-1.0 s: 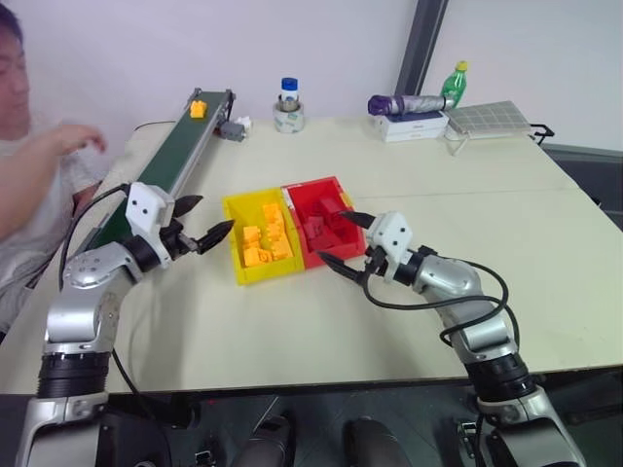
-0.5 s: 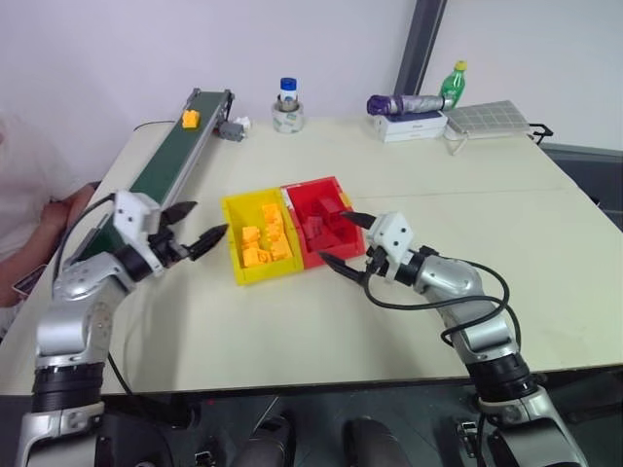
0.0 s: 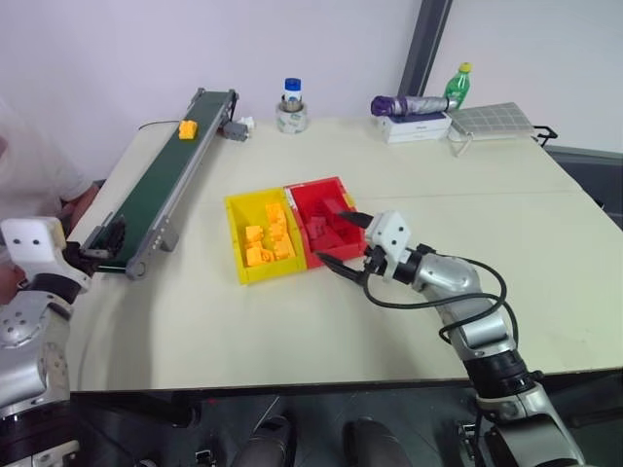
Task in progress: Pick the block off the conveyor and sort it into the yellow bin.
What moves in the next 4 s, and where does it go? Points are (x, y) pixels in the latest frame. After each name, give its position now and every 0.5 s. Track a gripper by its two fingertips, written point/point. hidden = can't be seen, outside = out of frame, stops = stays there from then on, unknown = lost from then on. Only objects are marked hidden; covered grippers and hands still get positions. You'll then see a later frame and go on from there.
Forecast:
yellow toy block: (188, 129) (176, 143) (169, 155) (160, 168) (145, 186) (134, 202) (138, 215) (248, 205) (254, 222)
left gripper: (112, 220)/(124, 219) (109, 221)/(118, 217) (111, 227)/(121, 222) (117, 224)/(127, 217) (119, 218)/(132, 213) (129, 212)/(148, 208) (137, 213)/(152, 211) (238, 196)/(259, 205) (251, 193)/(279, 210)

